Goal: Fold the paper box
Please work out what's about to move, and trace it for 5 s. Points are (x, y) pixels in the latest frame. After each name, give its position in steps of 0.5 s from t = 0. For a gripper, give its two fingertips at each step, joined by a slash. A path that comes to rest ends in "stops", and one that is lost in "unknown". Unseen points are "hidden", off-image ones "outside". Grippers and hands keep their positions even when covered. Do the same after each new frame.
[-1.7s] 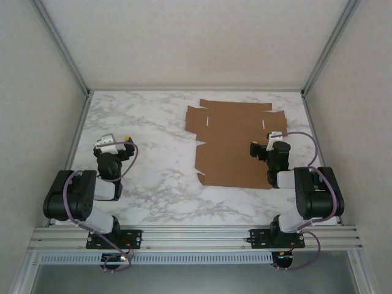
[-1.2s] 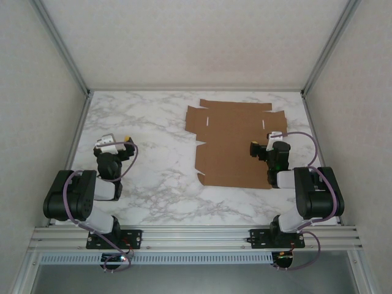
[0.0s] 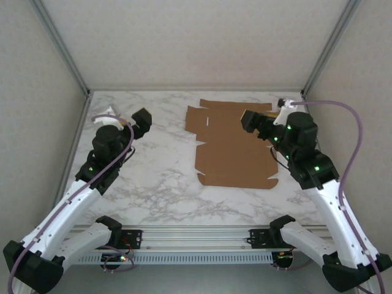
brown cardboard box blank: (235, 143) (235, 142) (235, 142) (221, 152) (214, 157) (214, 157) (214, 157) (214, 157) (213, 155) (212, 152) (212, 149)
robot's left gripper: (125, 119)/(144, 109) (144, 157)/(162, 148) (139, 144)/(158, 137) (135, 140)/(153, 133) (144, 140)/(162, 134) (161, 120)/(177, 114) (171, 106)/(183, 103) (171, 110)/(179, 107) (180, 112)/(184, 111) (184, 113)/(184, 113) (179, 107)/(179, 107)
robot's right gripper: (245, 112)/(266, 117) (227, 168)/(227, 168) (208, 160)/(208, 160) (188, 172)/(188, 172) (198, 151)/(201, 151) (211, 155)/(213, 155) (214, 163)/(217, 163) (214, 165)/(217, 165) (214, 169)/(216, 169) (215, 169)/(217, 169) (214, 125)/(229, 129)

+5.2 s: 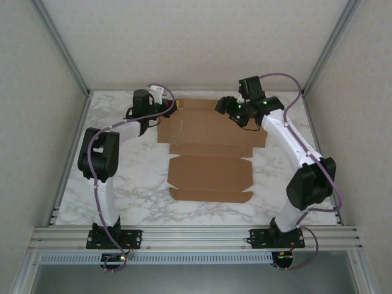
brown cardboard box blank: (211, 148) (211, 148) (211, 149) (211, 150) (211, 151) (219, 153) (224, 153) (225, 150) (225, 149) (224, 150) (222, 150)
robot's left gripper: (178, 103)/(178, 103) (178, 102)/(178, 102) (177, 104)/(177, 104) (177, 105)/(178, 105) (178, 104)/(178, 105) (173, 98)/(179, 103) (166, 94)/(172, 94) (187, 114)/(193, 111) (188, 128)/(196, 123) (187, 130)/(195, 125) (192, 125)/(197, 122)
robot's right gripper: (218, 110)/(230, 118) (219, 96)/(226, 111) (223, 93)/(227, 108) (223, 98)/(225, 110) (222, 106)/(223, 110) (229, 109)/(229, 110) (231, 111)/(231, 112) (232, 115)/(232, 115) (231, 116)/(231, 116) (229, 117)/(229, 117) (229, 118)/(229, 118)

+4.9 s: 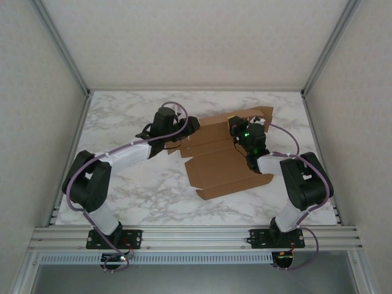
brown cardboard box blank: (223, 151) (220, 149) (217, 148) stops
robot's left gripper: (192, 126)/(198, 122) (189, 118)/(192, 115) (190, 113)/(190, 113) (179, 119)/(183, 114) (171, 136)/(176, 134) (174, 140)/(181, 137) (171, 141)/(180, 139) (176, 140)/(184, 137) (188, 140)/(195, 138) (191, 141)/(198, 138) (176, 130)/(184, 128)

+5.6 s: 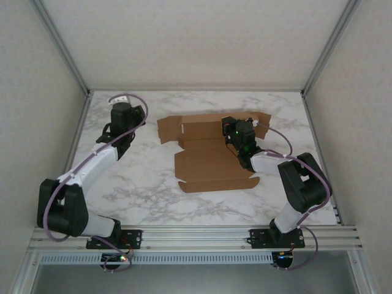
brown cardboard box blank: (215, 149) (217, 150) (219, 151) (219, 151) (219, 153) (219, 153) (220, 154) (217, 156) stops
robot's left gripper: (129, 111)/(138, 108) (150, 125)/(157, 125) (169, 128)/(176, 131) (174, 135)/(182, 138) (178, 136)/(186, 139) (180, 138)/(189, 141) (180, 138)/(191, 141) (179, 136)/(183, 136) (179, 131)/(181, 131) (172, 130)/(183, 130) (166, 137)/(177, 137)
robot's right gripper: (223, 119)/(223, 119) (222, 119)/(222, 119) (222, 119)/(222, 119) (222, 118)/(222, 118) (219, 120)/(219, 120) (220, 121)/(220, 121) (222, 122)/(222, 122) (222, 125)/(222, 125) stops

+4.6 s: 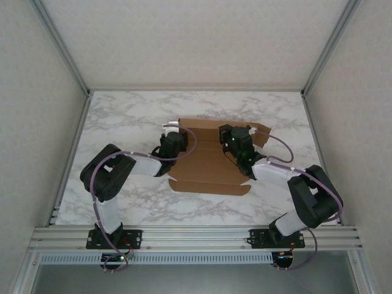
robot's left gripper: (171, 133)/(182, 132) (165, 138)/(176, 138) (176, 138)/(184, 138) (178, 134)/(180, 134) (174, 137)/(183, 136) (169, 136)/(182, 136) (159, 116)/(171, 114) (178, 121)/(187, 119) (179, 125)/(184, 123) (179, 121)/(184, 121) (178, 120)/(184, 119)
robot's right gripper: (220, 127)/(220, 127) (219, 127)/(219, 127) (219, 127)/(219, 127) (219, 127)/(219, 127) (220, 127)/(220, 127) (222, 126)/(222, 126) (223, 126)/(223, 126) (223, 126)/(223, 126) (221, 126)/(222, 130) (224, 127)/(233, 139) (241, 113)/(255, 118)

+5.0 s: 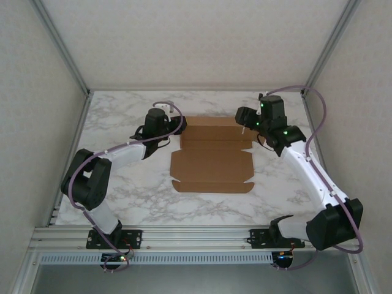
robot's right gripper: (240, 113)/(255, 118) (242, 120)/(256, 125) (234, 118)/(245, 123) (233, 118)/(237, 125) (235, 116)/(236, 119) (256, 116)/(261, 122) (254, 148)/(254, 148) (257, 142)/(258, 143) (250, 137)/(251, 138) (243, 135)/(244, 136) (234, 140)/(236, 142)

